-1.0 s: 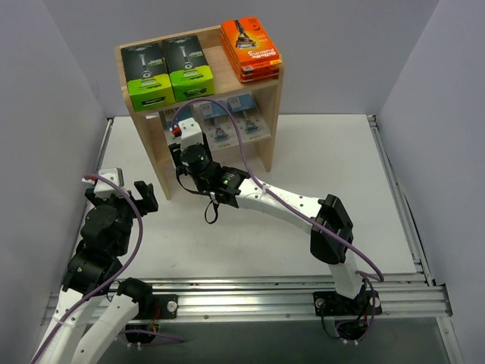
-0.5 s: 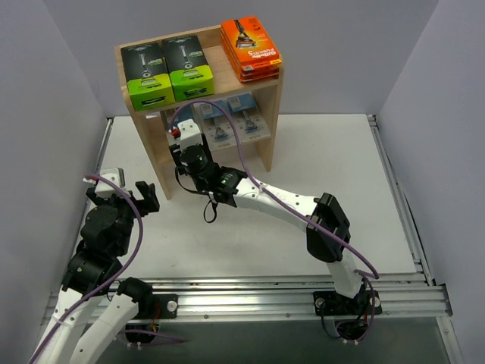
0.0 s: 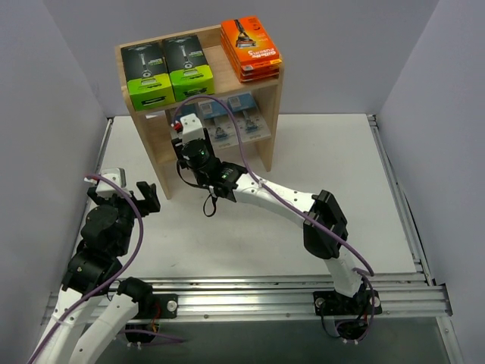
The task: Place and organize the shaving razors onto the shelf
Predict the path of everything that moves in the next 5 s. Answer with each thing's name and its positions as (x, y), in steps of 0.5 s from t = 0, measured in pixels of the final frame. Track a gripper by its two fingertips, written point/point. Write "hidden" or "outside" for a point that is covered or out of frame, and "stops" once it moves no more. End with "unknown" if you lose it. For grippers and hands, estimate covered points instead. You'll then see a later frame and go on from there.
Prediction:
left gripper: (92, 190)/(152, 186) (92, 190)/(154, 186) (93, 190)/(154, 186) (93, 190)/(155, 186) (94, 189)/(155, 185) (94, 188)/(155, 185) (101, 185)/(160, 186) (115, 181)/(169, 189) (119, 179)/(172, 189) stops
right gripper: (174, 140)/(206, 130) (174, 139)/(205, 129) (174, 137)/(207, 127) (172, 133)/(209, 124) (180, 132)/(222, 122) (189, 132)/(237, 119) (235, 157)/(284, 146) (269, 184)/(315, 173) (276, 181)/(323, 169) (275, 176)/(320, 165) (275, 177)/(321, 166)

